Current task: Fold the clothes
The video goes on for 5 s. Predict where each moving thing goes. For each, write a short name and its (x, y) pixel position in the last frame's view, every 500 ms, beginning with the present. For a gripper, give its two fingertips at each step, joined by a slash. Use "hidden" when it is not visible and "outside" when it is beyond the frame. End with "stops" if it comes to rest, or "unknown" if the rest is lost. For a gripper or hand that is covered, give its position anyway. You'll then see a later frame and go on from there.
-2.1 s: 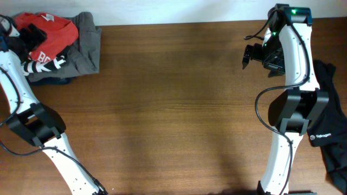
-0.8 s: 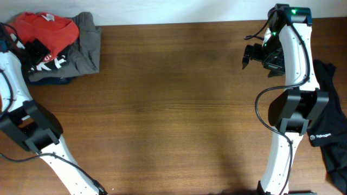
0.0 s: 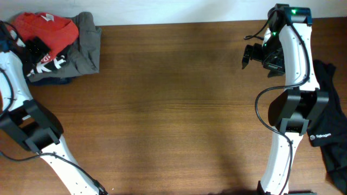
robot's left gripper: (34, 67)/(50, 50) (43, 62)/(51, 53) (50, 62)/(52, 59) (50, 60)/(56, 51) (26, 19)/(32, 14) (27, 29)/(29, 27) (26, 28)/(29, 26) (35, 12)/(38, 11) (52, 31)/(55, 29) (20, 5)/(26, 3) (17, 41)/(38, 32)
robot's right gripper: (243, 68)/(267, 76) (243, 68)/(267, 76) (243, 68)/(267, 76) (243, 68)/(267, 76) (243, 68)/(267, 76) (242, 68)/(266, 76) (235, 69)/(259, 76) stops

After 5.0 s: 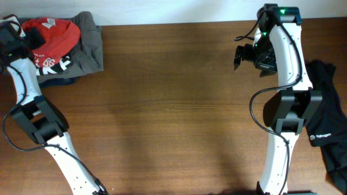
robot's left gripper: (17, 41)/(38, 32) outside outside outside/(120, 4) stops
robot's right gripper: (235, 69)/(259, 76) (241, 63)/(266, 71) (259, 48)/(289, 58) (282, 75)/(319, 86) (291, 89)/(331, 100) (291, 89)/(331, 101) (290, 88)/(330, 100) (293, 90)/(333, 103) (326, 127)/outside (297, 131)/(328, 149) (280, 121)/(307, 133)

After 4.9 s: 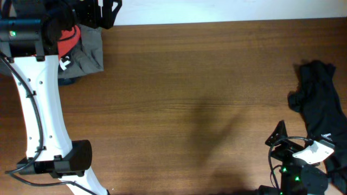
robot's left gripper: outside/(120, 5) outside/(120, 5) outside/(120, 5) outside/(120, 5) outside/(120, 5) outside/(120, 5) outside/(120, 5) outside/(120, 5) (94, 32)/(124, 37) (96, 57)/(127, 65) (103, 91)/(131, 100)
robot's right gripper: (283, 121)/(310, 134) (266, 115)/(292, 124) (259, 113)/(284, 119) (270, 108)/(297, 113) (266, 109)/(295, 114) (259, 115)/(286, 121) stops

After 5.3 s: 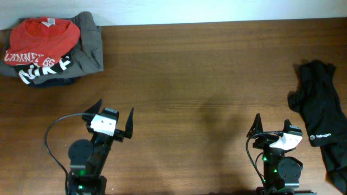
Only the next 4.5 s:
robot's left gripper: (101, 100)/(130, 109) (97, 111)/(127, 118) (96, 118)/(126, 123) (96, 122)/(126, 127) stops

